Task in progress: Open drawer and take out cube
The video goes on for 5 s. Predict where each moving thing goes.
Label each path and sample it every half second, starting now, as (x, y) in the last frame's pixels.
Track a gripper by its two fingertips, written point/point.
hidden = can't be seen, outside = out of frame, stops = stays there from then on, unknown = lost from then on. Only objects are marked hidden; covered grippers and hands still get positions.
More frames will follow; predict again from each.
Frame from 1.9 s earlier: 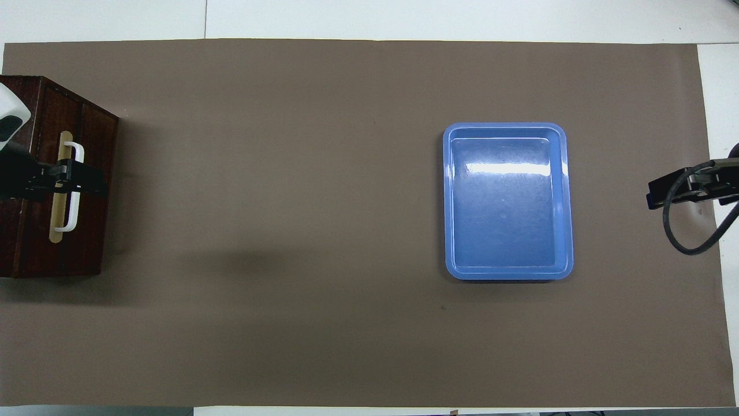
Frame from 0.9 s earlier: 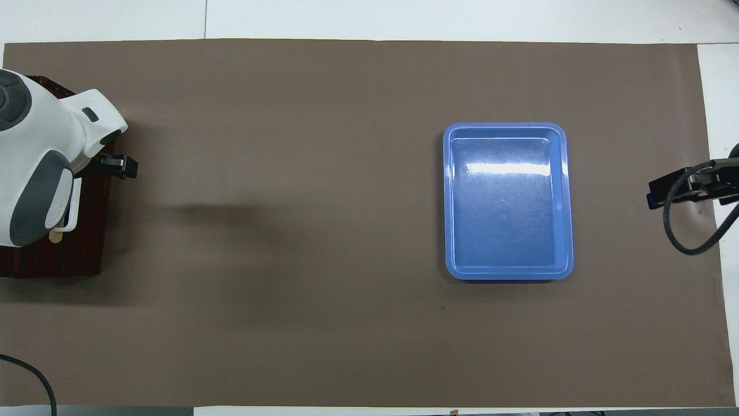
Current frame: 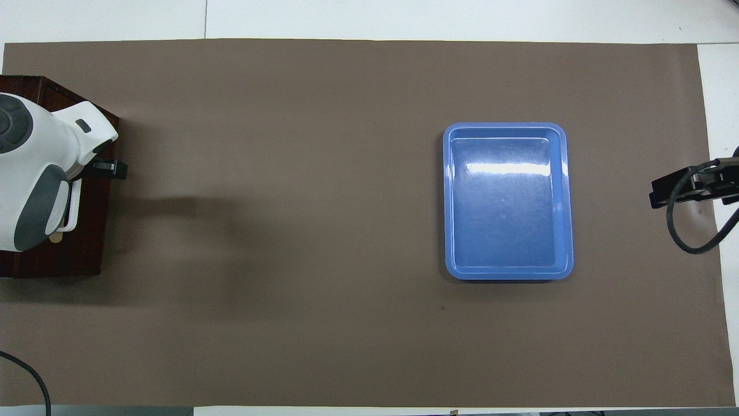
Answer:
wooden drawer with white handle: (51, 181) (51, 181) (55, 181) (68, 181) (79, 181) stops
yellow cube: hidden hidden hidden (76, 183) (87, 183) hidden hidden hidden (92, 183) stops
robot's left gripper: (112, 172)/(58, 166) (123, 183)/(72, 176) (136, 182)/(85, 174) (172, 186)/(123, 174) (189, 188)/(142, 175) (192, 184)/(144, 173) (195, 167)/(142, 158) (132, 142)/(76, 158) (79, 129)/(55, 178) (70, 149)/(73, 199) (57, 156)/(68, 204)

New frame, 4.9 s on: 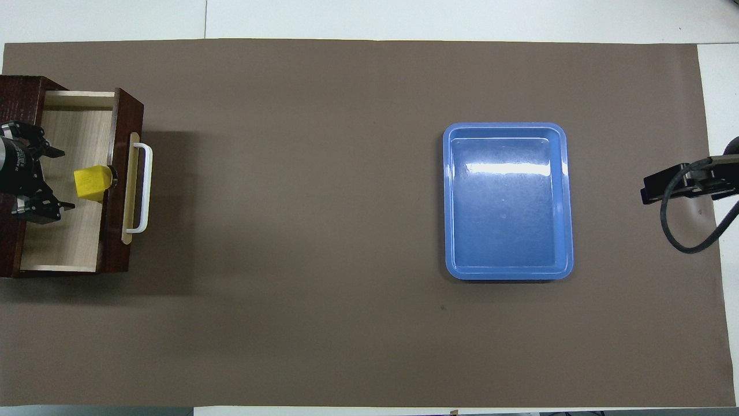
yellow cube: (92, 183) (92, 183) (92, 183) (92, 183) (92, 182) (92, 180) (89, 172) (85, 139) (160, 132) (221, 149) (254, 161)
robot's left gripper: (58, 155)/(68, 204) (63, 157)/(79, 202) (72, 159)/(89, 202) (76, 161)/(91, 203) (80, 162)/(92, 203) (85, 170)/(93, 197) (78, 163)/(85, 189) (72, 123)/(77, 152) (157, 113)/(154, 144) (217, 134)/(212, 162) (250, 148)/(246, 175)
robot's right gripper: (712, 191)/(647, 195) (710, 188)/(645, 192) (707, 191)/(643, 196) (704, 195)/(640, 199) (699, 196)/(636, 200) (651, 223)/(593, 210) (589, 246)/(541, 216) (505, 243)/(471, 203) (421, 246)/(398, 202) (362, 236)/(344, 192) (325, 212)/(318, 166)

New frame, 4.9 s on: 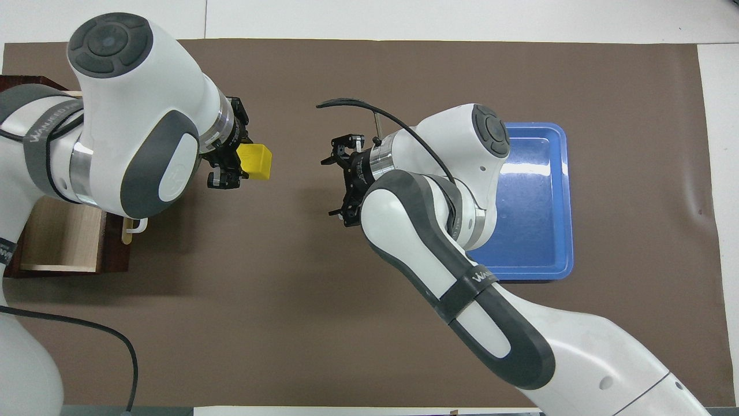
yellow cube: (254, 161) (253, 163) (252, 163) (252, 163) (253, 165) (255, 168) (252, 173) (253, 178) stops
robot's left gripper: (246, 145)/(242, 172) (242, 148)/(242, 175) (240, 148)/(243, 175) (241, 149)/(244, 176) (241, 150)/(244, 177) (245, 154)/(247, 181) (243, 160)/(245, 186) (241, 164)/(243, 191) (242, 170)/(244, 197) stops
robot's right gripper: (334, 211)/(326, 164) (309, 214)/(306, 168) (288, 221)/(288, 174) (283, 210)/(282, 163) (278, 200)/(275, 152) (275, 205)/(271, 157) (274, 212)/(270, 165) (269, 207)/(266, 160) (262, 208)/(258, 159) (260, 210)/(256, 161) (256, 201)/(254, 171)

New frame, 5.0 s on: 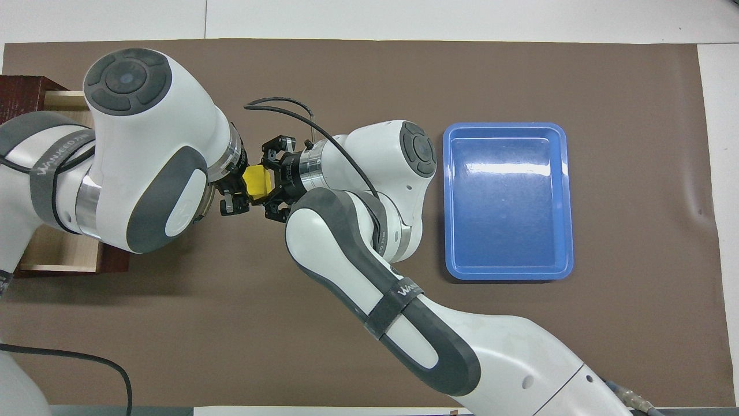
wooden drawer with white handle: (83, 181) (83, 181) (83, 181) (83, 181) (83, 181) (73, 181) (57, 181) (51, 181) stops
yellow cube: (257, 181) (259, 180) (265, 172) (301, 138) (385, 105) (460, 117) (498, 144) (520, 166) (515, 187) (519, 216) (536, 231)
robot's left gripper: (244, 169)/(247, 196) (245, 167)/(248, 195) (241, 157)/(245, 194) (211, 142)/(214, 192) (160, 142)/(159, 189) (115, 144)/(109, 191) (61, 147)/(55, 194) (58, 148)/(50, 195) (52, 142)/(35, 190) (115, 152)/(67, 181) (115, 157)/(65, 181)
robot's right gripper: (256, 201)/(254, 171) (257, 200)/(256, 170) (260, 194)/(259, 164) (290, 167)/(291, 137) (386, 110)/(391, 80) (456, 136)/(455, 108) (508, 164)/(505, 137) (515, 175)/(511, 150) (511, 202)/(505, 177) (511, 234)/(504, 209) (534, 243)/(528, 219)

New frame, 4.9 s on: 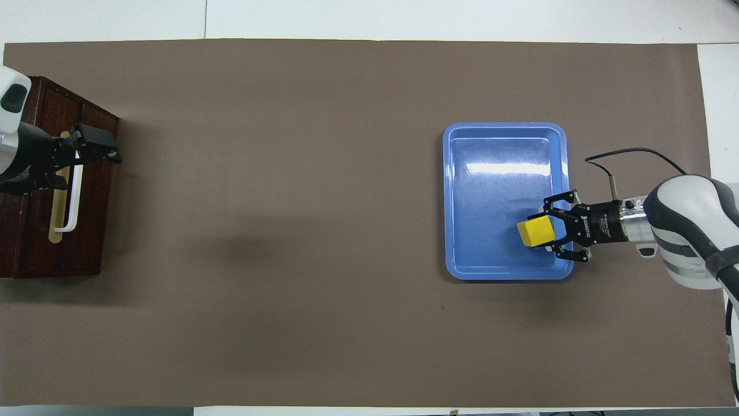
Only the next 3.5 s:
robot's left gripper: (115, 157)/(66, 181) (121, 178)/(65, 188) (119, 195)/(61, 199) (117, 200)/(58, 203) stops
robot's right gripper: (532, 242)/(527, 218) (533, 243)/(528, 219) (537, 249)/(530, 213) (535, 241)/(527, 200) (566, 213)/(544, 167) (618, 186)/(571, 163) (665, 163)/(606, 169) (706, 203)/(643, 211)

